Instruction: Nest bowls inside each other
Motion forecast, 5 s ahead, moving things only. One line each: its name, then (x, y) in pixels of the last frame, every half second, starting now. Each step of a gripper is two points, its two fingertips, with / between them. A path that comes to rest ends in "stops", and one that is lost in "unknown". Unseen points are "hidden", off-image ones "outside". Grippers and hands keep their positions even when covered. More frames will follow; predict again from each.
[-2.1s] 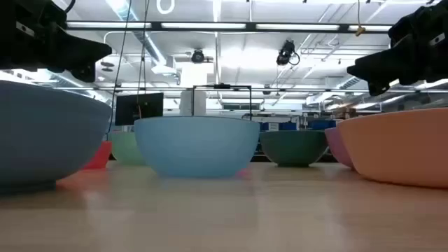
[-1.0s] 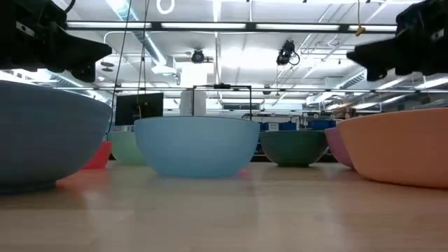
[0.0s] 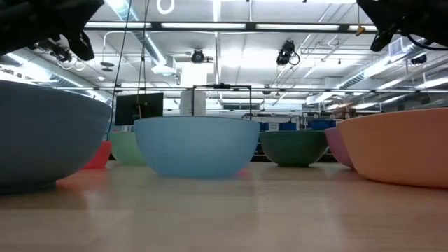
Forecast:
robot's left gripper: outside (103, 1)/outside (126, 28)/(126, 26) (144, 70)/(143, 71) (149, 69)/(149, 70) (154, 41)/(154, 41) stops
robot's right gripper: outside (344, 15)/(340, 23) (311, 23)/(310, 27) (308, 4)/(309, 7) (260, 41)/(265, 44) (189, 71)/(194, 77) (169, 111)/(175, 114) (174, 118)/(183, 120) (175, 121)/(188, 130) stops

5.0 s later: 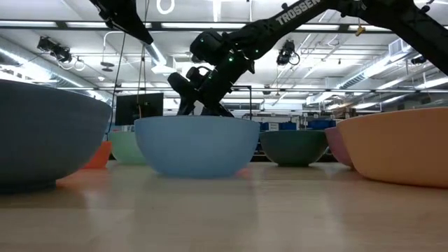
light green bowl: (145, 148) (145, 148) (145, 148) (145, 148) (145, 148) (143, 145) (143, 146) (145, 148) (145, 148) (145, 144) (145, 137)
red plastic container: (74, 154) (74, 154) (74, 154) (74, 154) (74, 154) (74, 154) (74, 154) (74, 154) (74, 154) (70, 154) (64, 154)
robot's right gripper: (174, 125)/(187, 132) (174, 127)/(188, 133) (173, 127)/(186, 134) (170, 127)/(183, 133) (163, 125)/(176, 132) (162, 130)/(174, 136) (163, 127)/(175, 131) (181, 130)/(193, 134) (175, 126)/(187, 133) (167, 141)/(180, 149) (168, 149)/(171, 151)

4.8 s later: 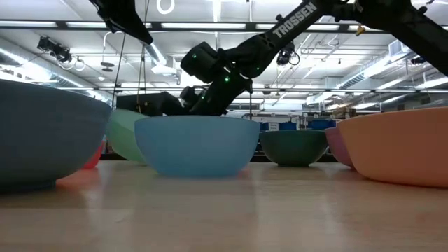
light blue bowl: (197, 147) (207, 146) (211, 146) (209, 146) (206, 146) (204, 146) stops
light green bowl: (146, 139) (144, 135) (158, 95) (175, 84) (188, 105) (201, 125) (204, 130) stops
robot's left gripper: (151, 41)/(152, 40) (152, 41)/(152, 40) (145, 44)/(144, 43) (119, 34)/(117, 31) (110, 45)/(108, 42) (120, 41)/(119, 39) (126, 40)/(125, 38) stops
robot's right gripper: (166, 149)/(178, 155) (166, 146)/(167, 146) (172, 107)/(173, 107) (218, 82)/(218, 82) (218, 112)/(219, 112) (220, 102)/(228, 104) (214, 89)/(222, 90) (230, 120)/(236, 120) (163, 60)/(170, 67) (144, 79)/(151, 88) (145, 103)/(152, 111)

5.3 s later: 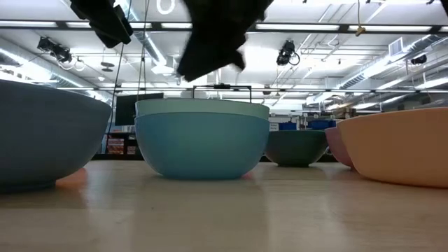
orange bowl: (423, 148) (423, 148) (423, 148) (423, 148) (423, 148) (419, 144) (365, 114) (228, 52) (212, 92) (202, 117) (202, 117)
robot's left gripper: (129, 41)/(127, 38) (58, 53)/(54, 50) (107, 46)/(104, 43) (113, 43)/(111, 40) (142, 36)/(140, 34) (156, 24)/(155, 22) (157, 24)/(156, 21) (160, 17)/(159, 15) (95, 38)/(92, 34) (66, 79)/(61, 77) (55, 112)/(42, 108)
robot's right gripper: (181, 73)/(186, 78) (301, 26)/(304, 26) (407, 61)/(409, 62) outside outside outside (370, 89)/(371, 89) (244, 81)/(244, 81) (238, 99)/(242, 102) (261, 69)/(268, 73) (265, 50)/(272, 56)

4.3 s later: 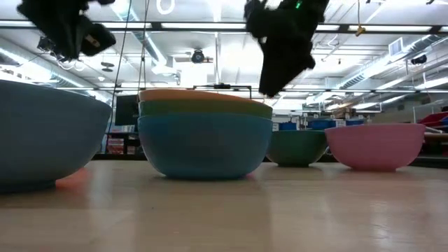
light blue bowl: (205, 146) (205, 146) (205, 146) (205, 146) (205, 146) (205, 146) (205, 146) (205, 146) (197, 146) stops
light green bowl: (205, 131) (205, 131) (205, 131) (205, 131) (205, 131) (205, 131) (205, 131) (205, 131) (197, 132) stops
grey bowl: (14, 136) (14, 136) (14, 136) (14, 136) (15, 135) (30, 95) (86, 47) (194, 76) (199, 110) (193, 109) (193, 109)
robot's left gripper: (75, 58)/(71, 56) (57, 100)/(51, 98) (69, 110)/(46, 101) (73, 122)/(53, 113) (88, 139)/(72, 134) (95, 129)/(94, 128) (151, 24)/(151, 23) (209, 78)/(208, 78) (215, 112)/(215, 112) (205, 88)/(202, 84) (174, 41)/(170, 33)
robot's right gripper: (262, 92)/(268, 95) (265, 50)/(271, 56) (266, 51)/(272, 57) (266, 50)/(273, 56) (268, 51)/(274, 56) (269, 52)/(275, 57) (272, 54)/(277, 58) (305, 67)/(311, 67) (328, 70)/(335, 67) (337, 79)/(342, 76) (359, 114)/(366, 110)

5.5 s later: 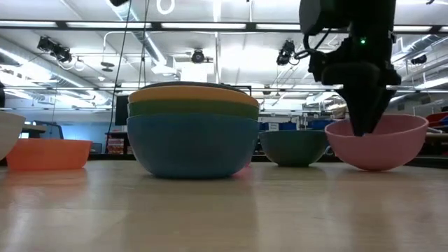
pink bowl: (377, 143) (377, 143) (375, 145) (375, 147) (353, 124) (242, 38) (207, 61) (191, 69) (194, 72) (200, 82) (203, 85)
robot's left gripper: outside outside outside (112, 0)/outside (86, 15)/(82, 5) (66, 8)/outside (43, 1)/outside outside outside outside (8, 3)/outside
robot's right gripper: (358, 136)/(367, 134) (356, 141)/(365, 139) (334, 121)/(344, 118) (343, 132)/(353, 131) (346, 139)/(347, 139) outside (198, 25)/(200, 32) (197, 15)/(201, 35) (213, 47)/(217, 62) (225, 58)/(228, 71) outside

